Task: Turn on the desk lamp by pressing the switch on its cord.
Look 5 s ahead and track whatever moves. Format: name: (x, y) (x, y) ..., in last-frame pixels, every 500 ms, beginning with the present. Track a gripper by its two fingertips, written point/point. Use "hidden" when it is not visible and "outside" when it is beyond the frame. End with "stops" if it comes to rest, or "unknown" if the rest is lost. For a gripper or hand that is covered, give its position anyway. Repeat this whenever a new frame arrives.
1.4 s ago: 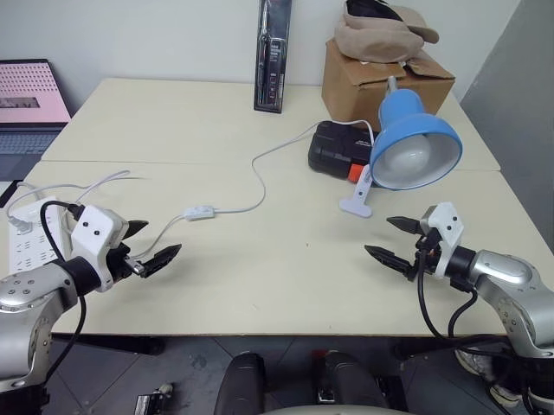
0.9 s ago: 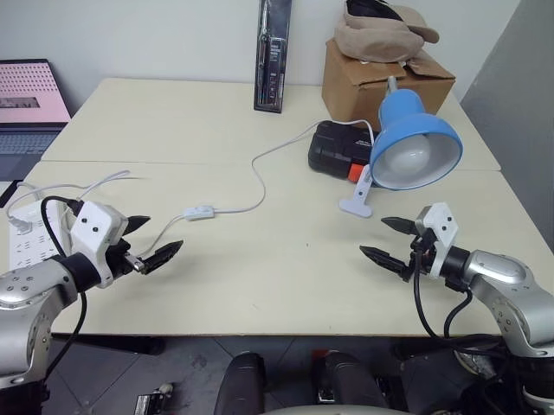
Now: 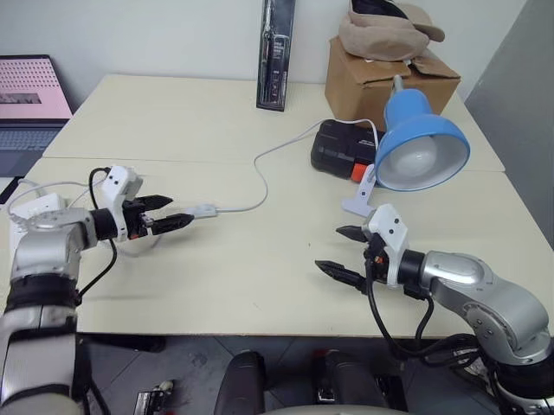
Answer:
white inline cord switch: (201, 211) (207, 217) (216, 225) (247, 210) (276, 200) (283, 201) stops
left gripper: (173, 200)/(195, 217) (186, 210)/(202, 225) (200, 221)/(210, 235) (234, 209)/(242, 222) (263, 200)/(272, 213) (271, 201)/(281, 214) stops
right gripper: (336, 230)/(314, 262) (340, 233)/(318, 265) (346, 236)/(323, 268) (341, 239)/(317, 259) (318, 222)/(301, 219) (299, 207)/(287, 193) (288, 206)/(278, 193) (284, 208)/(275, 196) (281, 210)/(275, 201) (280, 209)/(271, 195) (286, 208)/(276, 191)

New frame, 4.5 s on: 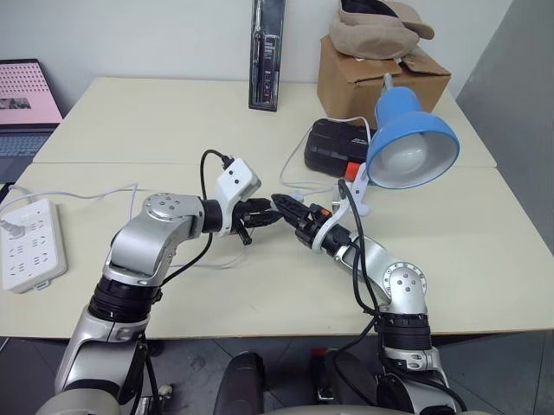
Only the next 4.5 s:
white inline cord switch: (287, 201) (287, 201) (287, 201) (287, 201) (287, 200) (287, 200) (287, 200) (280, 209) (271, 220) (268, 225)
left gripper: (274, 202)/(283, 214) (274, 203)/(283, 215) (274, 203)/(283, 215) (274, 203)/(283, 215) (274, 202)/(283, 214) (274, 201)/(283, 214) (274, 201)/(283, 213) (267, 209)/(276, 221) (258, 219)/(267, 230) (255, 223)/(264, 234)
right gripper: (280, 209)/(271, 195) (286, 208)/(276, 191) (285, 208)/(277, 194) (284, 208)/(278, 196) (285, 208)/(277, 194) (284, 207)/(277, 194) (283, 207)/(278, 199) (300, 216)/(289, 220) (322, 227)/(301, 245) (332, 230)/(307, 255)

